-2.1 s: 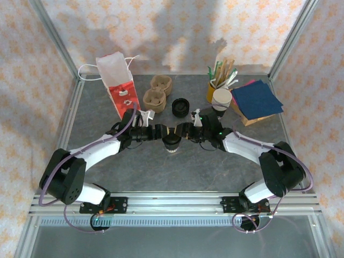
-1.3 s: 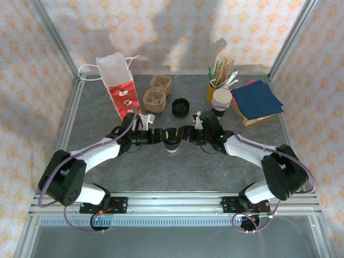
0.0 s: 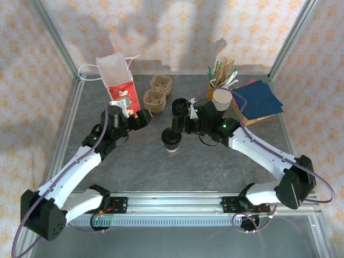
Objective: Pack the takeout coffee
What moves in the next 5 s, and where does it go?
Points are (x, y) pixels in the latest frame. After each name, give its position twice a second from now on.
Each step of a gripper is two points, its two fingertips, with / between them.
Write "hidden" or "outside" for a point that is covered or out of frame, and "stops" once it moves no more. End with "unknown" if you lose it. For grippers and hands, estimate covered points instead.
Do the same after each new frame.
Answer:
black lidded coffee cup: (171, 140) (171, 140) (171, 140) (171, 140) (172, 138) (176, 137) (205, 131) (230, 126) (237, 126) (242, 125) (242, 125)
robot's left gripper: (137, 116)/(149, 113) (118, 109)/(132, 103) stops
robot's right gripper: (173, 125)/(184, 125) (166, 132)/(181, 130) (165, 134)/(182, 131) (164, 137)/(180, 134) (164, 137)/(179, 133) (170, 134)/(184, 132) (201, 125)/(215, 126) (228, 120)/(242, 124) (236, 118)/(251, 124) (235, 117)/(252, 123) (238, 97)/(256, 105)

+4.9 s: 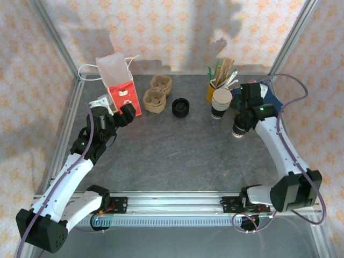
brown pulp cup carrier: (158, 92) (158, 92) (158, 92) (158, 92) (158, 92) (158, 92) (158, 92) (159, 92) (159, 91) (161, 89) (162, 83)
robot's left gripper: (117, 112)/(131, 106) (120, 109)/(133, 104) (144, 110)/(155, 103) (147, 105)/(154, 98) (146, 103)/(152, 95) (145, 104)/(151, 97) (146, 104)/(151, 97) (146, 102)/(151, 95) (147, 101)/(151, 95) (150, 97)/(151, 96) (151, 91)/(151, 91)
robot's right gripper: (239, 101)/(257, 109) (217, 95)/(231, 100) (185, 110)/(197, 111) (182, 118)/(195, 118) (181, 120)/(194, 119) (182, 120)/(195, 118) (182, 120)/(195, 119) stops

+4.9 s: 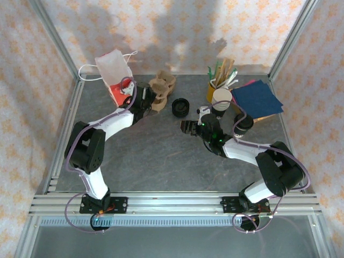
brown pulp cup carrier: (162, 85) (162, 80) (159, 88) (165, 107) (168, 111) stops
robot's left gripper: (151, 92)/(151, 92) (148, 84)/(148, 84) (142, 95)/(142, 95) (148, 111)/(148, 111) (149, 113)/(150, 112) stops
robot's right gripper: (184, 122)/(197, 121) (182, 118)/(196, 117) (176, 101)/(188, 99) (162, 111)/(175, 109) (165, 110)/(178, 107) (166, 111)/(176, 109) (165, 114)/(176, 111) (165, 116)/(177, 113) (165, 114)/(175, 111) stops

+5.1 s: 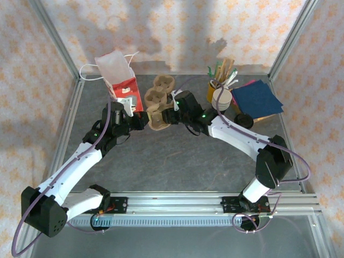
brown pulp cup carrier: (168, 113) (170, 112) (175, 116) (179, 120) (182, 122) (182, 122) (183, 123) (188, 121) (193, 113) (184, 105) (174, 101)
red paper bag with white handles: (119, 84) (119, 84) (120, 84) (120, 84) (120, 85) (119, 85) (121, 93) (126, 106) (138, 117) (146, 120) (153, 123)
robot's left gripper: (149, 115)/(149, 115) (143, 114)/(152, 113) (98, 84)/(112, 76) (88, 74)/(100, 67) (97, 81)/(107, 76) (102, 81)/(104, 80) (104, 85)/(105, 85) (112, 102)/(112, 102) (122, 113)/(122, 113) (131, 116)/(132, 116) (139, 116)/(139, 116)
robot's right gripper: (165, 114)/(173, 111) (168, 113)/(175, 111) (174, 117)/(181, 115) (178, 122)/(185, 119) (179, 123)/(186, 121) (180, 124)/(186, 122) (181, 124)/(188, 122) (185, 122)/(192, 120) (192, 115)/(199, 113) (189, 104)/(196, 103) (172, 99)/(178, 97)

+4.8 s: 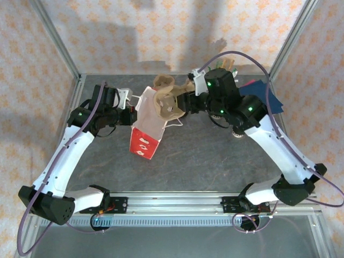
brown pulp cup carrier: (178, 100) (168, 103) (164, 109) (166, 117) (167, 119) (169, 121) (169, 123) (169, 126) (168, 129) (168, 132) (168, 134)
red paper bag with white handles: (150, 122) (158, 124) (164, 126) (167, 129) stops
robot's left gripper: (136, 115)/(136, 115) (143, 117)/(144, 117) (148, 118)/(148, 118) (149, 122)/(149, 122) (149, 122)/(150, 122) (152, 123)/(152, 123) (151, 121)/(151, 121) stops
robot's right gripper: (178, 99)/(184, 97) (170, 103)/(175, 100) (166, 109)/(171, 106) (167, 118)/(171, 114) (170, 121)/(175, 117) (173, 122)/(177, 118) (173, 126)/(177, 122) (172, 131)/(176, 126) (171, 134)/(175, 130) (171, 136)/(175, 131) (170, 138)/(175, 132)

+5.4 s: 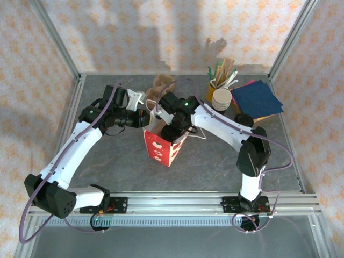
red paper bag with white handles: (168, 129) (167, 129) (167, 128) (166, 128) (166, 128) (166, 129) (166, 129) (170, 139) (168, 142) (166, 138) (166, 135)
robot's left gripper: (151, 120)/(151, 120) (151, 119)/(151, 119) (150, 120)/(151, 120) (145, 118)/(153, 118) (133, 112)/(146, 114) (119, 106)/(135, 107) (118, 102)/(133, 103) (111, 96)/(128, 96) (107, 93)/(124, 93) (127, 94)/(140, 96) (157, 113)/(167, 115)
robot's right gripper: (168, 138)/(176, 130) (166, 135)/(175, 126) (159, 117)/(170, 109) (184, 95)/(200, 97) (185, 101)/(198, 106) (183, 108)/(188, 110) (183, 109)/(184, 109) (178, 114)/(178, 114) (177, 120)/(177, 120) (178, 110)/(178, 110) (182, 114)/(182, 114)

